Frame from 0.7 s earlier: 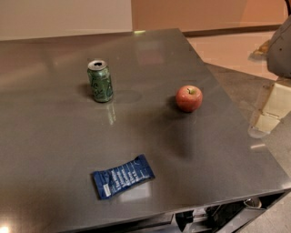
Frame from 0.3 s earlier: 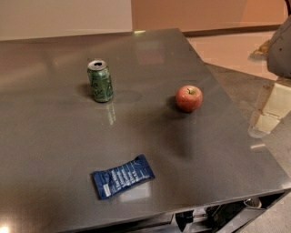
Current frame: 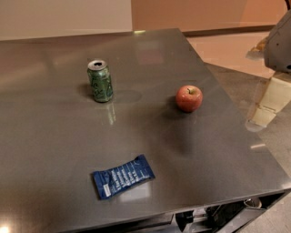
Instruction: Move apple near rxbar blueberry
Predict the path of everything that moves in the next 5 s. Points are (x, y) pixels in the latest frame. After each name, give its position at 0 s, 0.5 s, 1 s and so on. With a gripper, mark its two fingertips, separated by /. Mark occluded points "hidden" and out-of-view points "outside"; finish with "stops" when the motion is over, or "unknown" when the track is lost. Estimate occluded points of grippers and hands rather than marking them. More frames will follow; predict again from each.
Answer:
red apple: (189, 98) (189, 98) (189, 98) (189, 98) (189, 98) (189, 98) (188, 99) (186, 100) (176, 107) (167, 116) (163, 127)
robot gripper: (252, 128)/(248, 56) (238, 118)/(236, 56) (222, 114)/(221, 61) (207, 115)/(206, 67) (197, 118)/(196, 72) (194, 119)/(193, 77) (190, 114)/(189, 84) (186, 111)/(184, 89) (178, 118)/(174, 95) (171, 129)/(163, 103) (168, 139)/(158, 113)

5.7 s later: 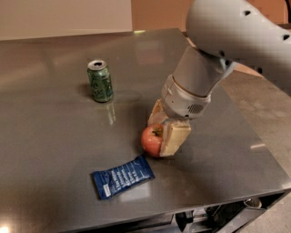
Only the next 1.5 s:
robot gripper: (164, 154)/(151, 126) (163, 157)/(150, 128) (170, 165)/(147, 119) (177, 173)/(145, 110)

